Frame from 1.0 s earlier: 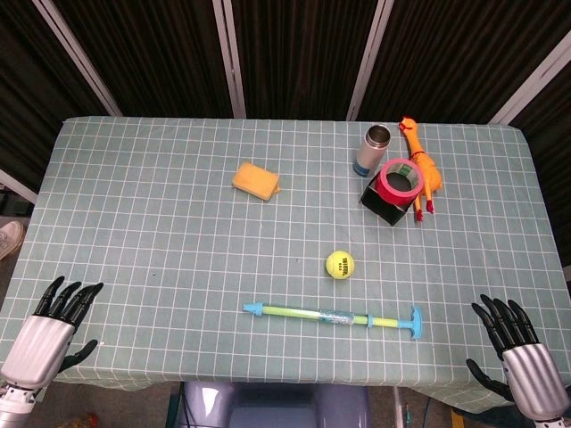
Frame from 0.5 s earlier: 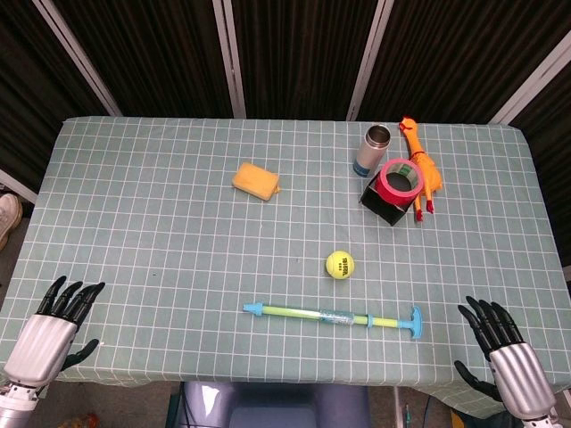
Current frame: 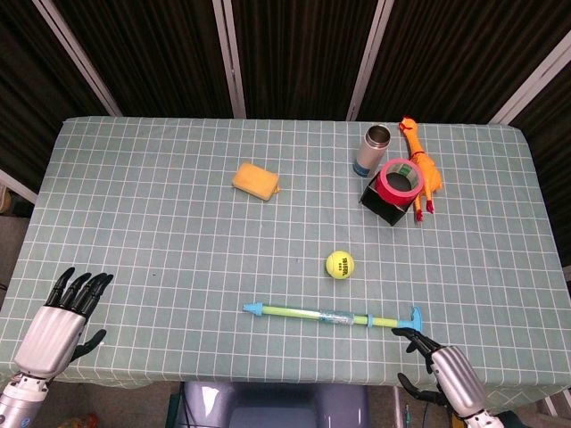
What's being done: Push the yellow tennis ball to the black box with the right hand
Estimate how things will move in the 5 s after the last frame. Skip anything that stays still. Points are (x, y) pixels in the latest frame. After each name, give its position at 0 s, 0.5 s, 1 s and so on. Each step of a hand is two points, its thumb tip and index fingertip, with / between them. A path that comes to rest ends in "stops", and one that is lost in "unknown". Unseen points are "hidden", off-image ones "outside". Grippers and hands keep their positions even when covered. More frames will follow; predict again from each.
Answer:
yellow tennis ball: (340, 265) (340, 265) (340, 265) (340, 265) (340, 265) (341, 262) (344, 258) (358, 245) (369, 238) (376, 236) (382, 230)
left robot hand: (104, 331)/(112, 276) (103, 319)/(110, 263) (92, 312)/(93, 255) (87, 311)/(87, 254) (89, 310)/(91, 253) (91, 309)/(93, 252) (92, 307)/(95, 251) (92, 306)/(95, 251) (93, 305)/(96, 250) (98, 305)/(103, 251) (102, 305)/(109, 251)
right robot hand: (399, 374)/(393, 330) (356, 349)/(351, 304) (319, 335)/(316, 288) (322, 325)/(319, 278) (337, 315)/(333, 270) (339, 307)/(334, 264) (340, 300)/(336, 257) (347, 285)/(344, 243) (360, 284)/(356, 242) (377, 282)/(374, 240) (383, 275)/(379, 233)

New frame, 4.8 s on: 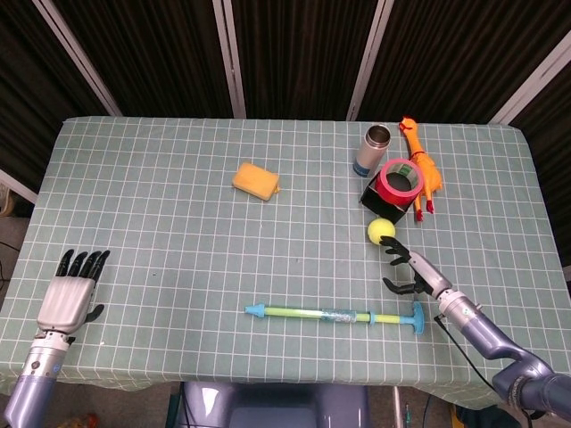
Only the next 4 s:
yellow tennis ball: (381, 232) (384, 227) (383, 219) (375, 210) (373, 210) (375, 208) (379, 203) (382, 200) (383, 199)
right robot hand: (384, 278)/(381, 236) (381, 269)/(377, 228) (381, 261)/(376, 222) (380, 254)/(375, 215) (372, 255)/(367, 216) (368, 249)/(363, 211) (369, 243)/(365, 205) (372, 243)/(367, 204) (374, 243)/(368, 204)

